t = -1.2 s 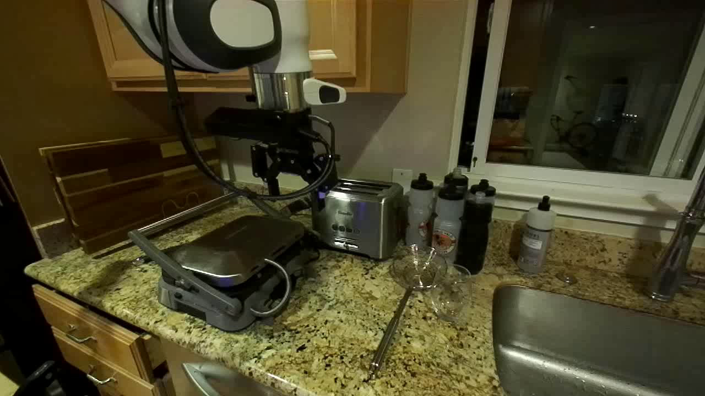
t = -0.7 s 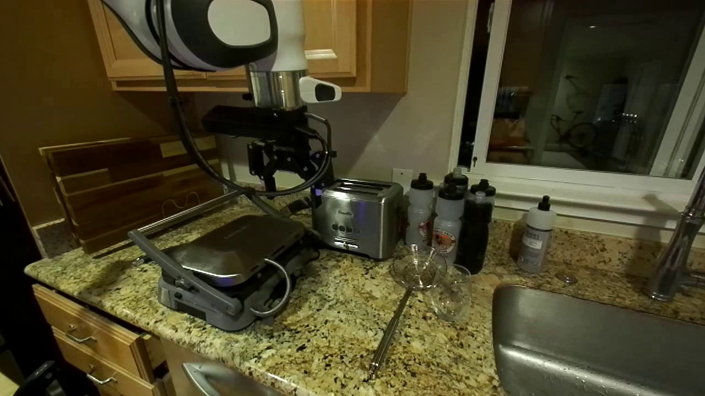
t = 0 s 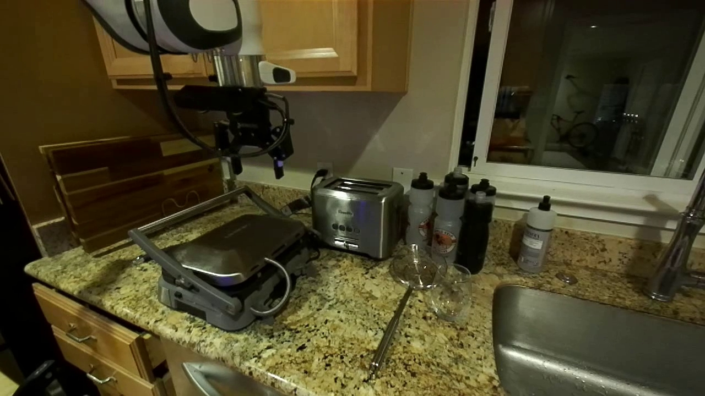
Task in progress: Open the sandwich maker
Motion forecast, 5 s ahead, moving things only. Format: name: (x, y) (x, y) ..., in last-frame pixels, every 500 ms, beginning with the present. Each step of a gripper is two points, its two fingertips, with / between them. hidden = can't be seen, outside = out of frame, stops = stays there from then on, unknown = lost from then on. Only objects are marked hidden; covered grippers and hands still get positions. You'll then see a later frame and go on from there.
gripper: (279, 178)/(241, 174) (263, 178)/(226, 175) (252, 176)/(216, 172) (215, 186)/(185, 181) (218, 202)/(191, 196) (224, 210)/(198, 204) (217, 220)/(201, 215) (207, 221)/(203, 219) (206, 221)/(203, 220) (207, 221)/(204, 220) (212, 207)/(209, 206)

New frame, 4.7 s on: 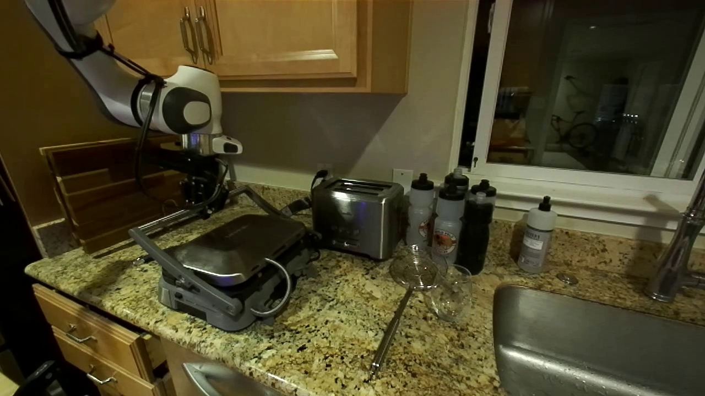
silver sandwich maker: (230, 264) (232, 256) (240, 251) (248, 247) (250, 246) (252, 247) (258, 251) stops
gripper: (207, 219)/(204, 218) (218, 197)/(215, 196) (258, 173)/(255, 173) (297, 177)/(293, 177) (298, 178)/(294, 178) (306, 182)/(302, 181) (336, 202)/(332, 201) (353, 218)/(349, 217) (356, 222)/(347, 221) (370, 206)/(341, 203) (371, 173)/(329, 172)

